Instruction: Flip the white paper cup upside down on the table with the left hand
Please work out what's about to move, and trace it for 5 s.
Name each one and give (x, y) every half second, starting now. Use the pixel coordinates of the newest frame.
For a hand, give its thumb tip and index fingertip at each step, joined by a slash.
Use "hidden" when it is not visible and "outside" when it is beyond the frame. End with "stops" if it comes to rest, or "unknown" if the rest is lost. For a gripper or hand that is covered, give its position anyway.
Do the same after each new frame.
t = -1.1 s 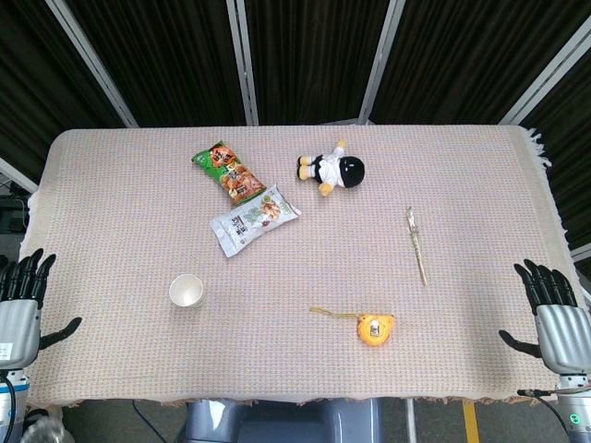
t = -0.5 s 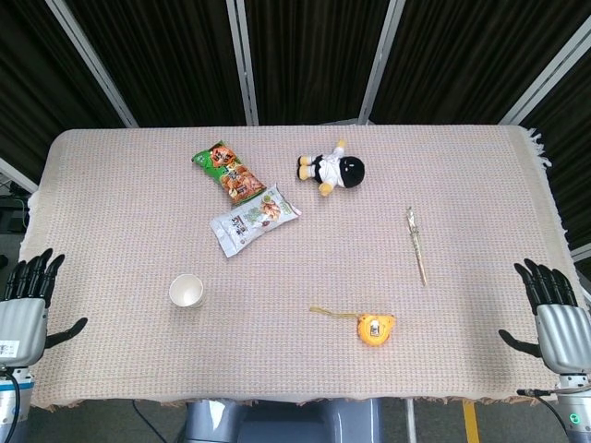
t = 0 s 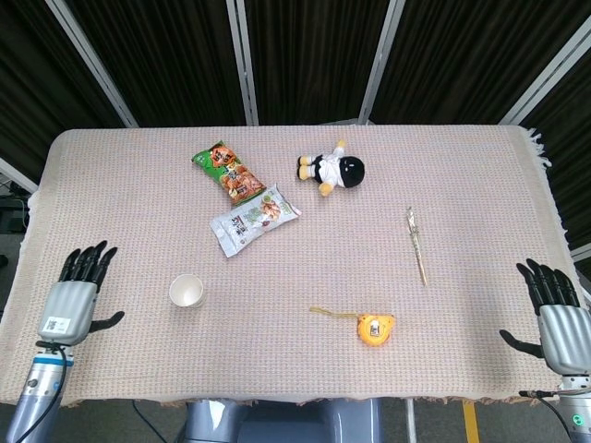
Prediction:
white paper cup: (187, 291) (187, 291) (187, 291) (191, 291) (205, 289) (212, 286) (198, 287) (198, 287) (198, 287) (215, 286) (235, 287)
left robot hand: (123, 314)/(116, 248) (171, 310)/(176, 253) (188, 312)/(195, 265) (194, 307)/(198, 274) (207, 299)/(210, 277) (211, 298)/(215, 271) (195, 303)/(200, 263) (197, 301)/(205, 266) (204, 302)/(210, 274) (220, 298)/(223, 273) (241, 298)/(244, 273)

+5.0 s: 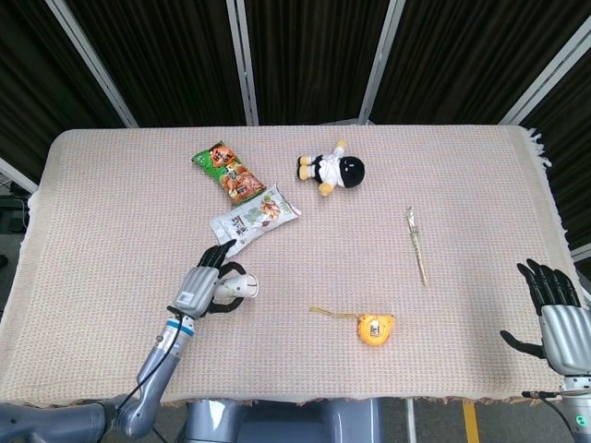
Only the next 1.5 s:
white paper cup: (235, 287) (225, 294) (216, 292) (216, 292)
left robot hand: (241, 298)/(244, 273) (226, 308)/(229, 276) (197, 307)/(198, 258) (177, 303)/(174, 246)

